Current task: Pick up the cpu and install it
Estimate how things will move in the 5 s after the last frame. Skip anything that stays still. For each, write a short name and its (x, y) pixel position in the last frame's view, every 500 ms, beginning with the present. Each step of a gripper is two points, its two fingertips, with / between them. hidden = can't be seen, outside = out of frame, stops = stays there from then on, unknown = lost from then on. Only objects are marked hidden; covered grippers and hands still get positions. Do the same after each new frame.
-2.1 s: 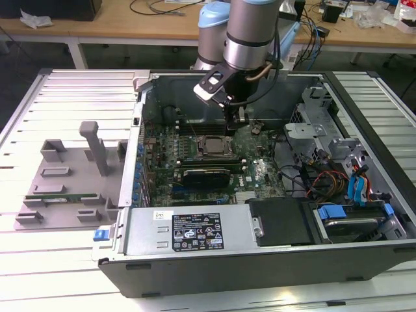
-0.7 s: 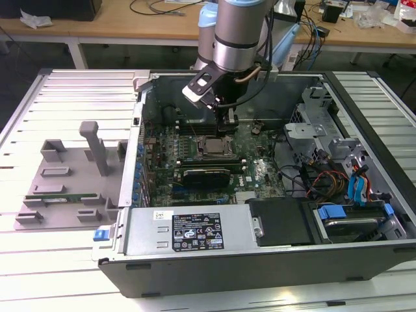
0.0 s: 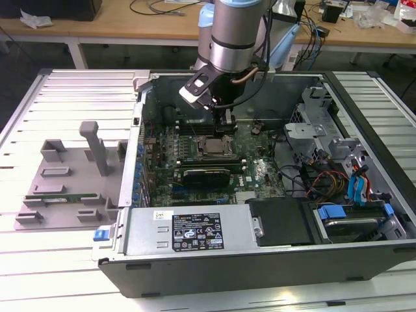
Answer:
gripper: (218, 145)/(218, 144) (216, 145)/(216, 145) (214, 148)/(214, 148) (209, 151)/(209, 151) (207, 153)/(207, 153) (207, 154)/(207, 154) (212, 154)/(212, 154) (214, 153)/(214, 152) stops

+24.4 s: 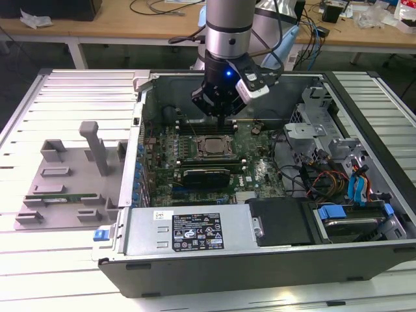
gripper: (220, 136)/(220, 136) (220, 136)/(220, 136) (220, 136)/(220, 136) (214, 136)/(214, 136) (208, 136)/(208, 136) (203, 136)/(203, 136) (197, 137)/(196, 137) (190, 137)/(190, 137) (185, 134)/(185, 134) (183, 131)/(183, 131) (182, 129)/(182, 129)

